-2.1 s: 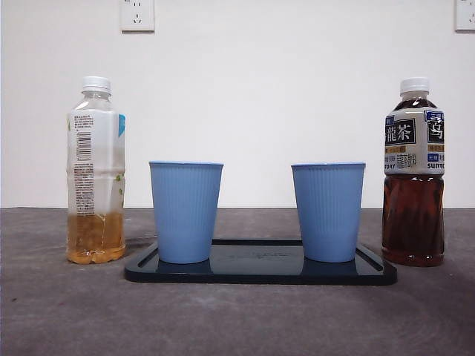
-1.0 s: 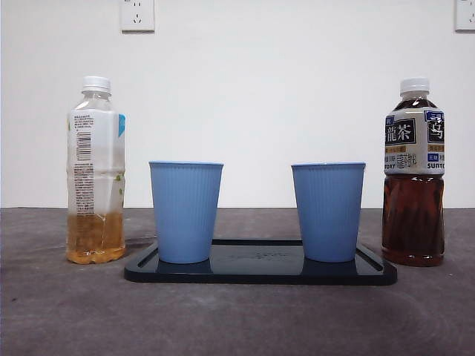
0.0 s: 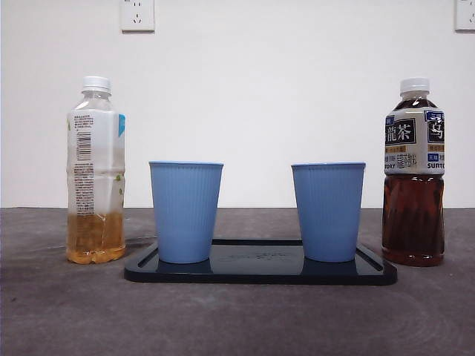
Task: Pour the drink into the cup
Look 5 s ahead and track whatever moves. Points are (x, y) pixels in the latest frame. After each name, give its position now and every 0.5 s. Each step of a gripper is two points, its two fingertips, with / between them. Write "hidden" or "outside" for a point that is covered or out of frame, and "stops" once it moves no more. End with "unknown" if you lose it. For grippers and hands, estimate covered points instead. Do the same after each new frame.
dark oolong tea bottle: (413, 177) (413, 177) (413, 177) (413, 177) (415, 176) (423, 169) (438, 122) (441, 85) (432, 103) (424, 114) (423, 115)
right gripper: outside (468, 51)/(474, 99) (415, 159)/(470, 182) (386, 184)/(449, 199) (378, 189)/(430, 199) (390, 181)/(425, 185) (417, 143)/(445, 137) (445, 112)/(461, 96) (455, 124)/(458, 108) (449, 133)/(451, 115) (449, 134)/(450, 116)

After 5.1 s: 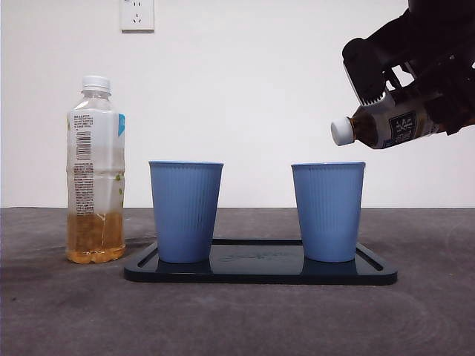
dark oolong tea bottle: (423, 115) (417, 86) (430, 90) (415, 155) (408, 177) (412, 177) stops
clear bottle of yellow drink: (96, 174) (96, 174) (96, 174) (96, 174) (96, 174) (96, 174) (96, 174) (96, 174) (96, 174) (96, 174) (91, 150)
left gripper: outside outside outside outside outside outside (74, 154)/(8, 181) (109, 191)/(41, 204) (128, 197)/(66, 204) (126, 195)/(82, 200) (111, 170)/(80, 169)
right gripper: (449, 134)/(450, 116) (421, 115)/(437, 100) (401, 111)/(435, 106) (384, 170)/(418, 170) (374, 188)/(414, 189) (382, 183)/(437, 189) (422, 129)/(474, 159) (410, 69)/(462, 124) (401, 58)/(452, 117) (402, 60)/(452, 118) (405, 65)/(454, 120)

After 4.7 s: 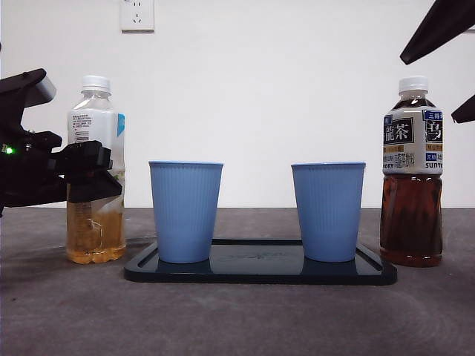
clear bottle of yellow drink: (96, 174) (88, 135) (76, 99) (61, 79) (61, 84) (68, 100) (71, 105) (71, 105) (75, 102) (70, 67) (65, 72)
left gripper: (121, 191)/(88, 195) (105, 156)/(76, 153) (79, 124)/(57, 114) (46, 103)/(35, 90) (41, 106)/(34, 94) (47, 120)/(40, 108) (51, 125)/(44, 113) (51, 125)/(44, 113) (60, 123)/(48, 112) (72, 89)/(51, 85) (85, 91)/(55, 93)
right gripper: (402, 61)/(453, 119) (407, 67)/(454, 120) (406, 59)/(447, 117) (397, 25)/(425, 104) (393, 3)/(409, 95) (393, 0)/(405, 93) (392, 0)/(404, 93) (392, 0)/(404, 93) (392, 0)/(404, 93) (392, 0)/(405, 93) (391, 4)/(407, 96)

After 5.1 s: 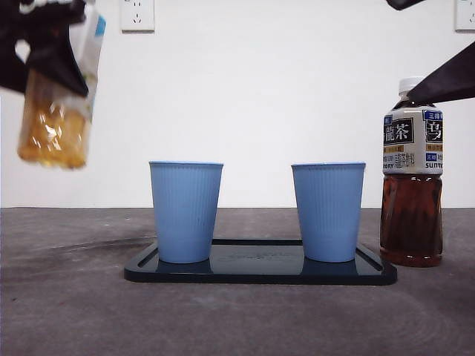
clear bottle of yellow drink: (65, 76) (74, 130) (91, 165) (95, 173) stops
left gripper: (87, 94)/(56, 97) (98, 148)/(66, 152) (114, 181)/(82, 185) (117, 188)/(85, 193) (124, 202)/(71, 210) (117, 200)/(48, 211) (105, 131)/(38, 169) (79, 58)/(22, 125) (47, 72)/(4, 135) (36, 75)/(0, 135) outside
right gripper: (390, 5)/(407, 97) (389, 17)/(412, 102) (387, 19)/(413, 103) (387, 19)/(414, 103) (387, 19)/(414, 104) (387, 34)/(418, 109) (401, 75)/(447, 120) (428, 108)/(471, 139) (462, 116)/(474, 147) (471, 116)/(474, 148) (471, 116)/(474, 148)

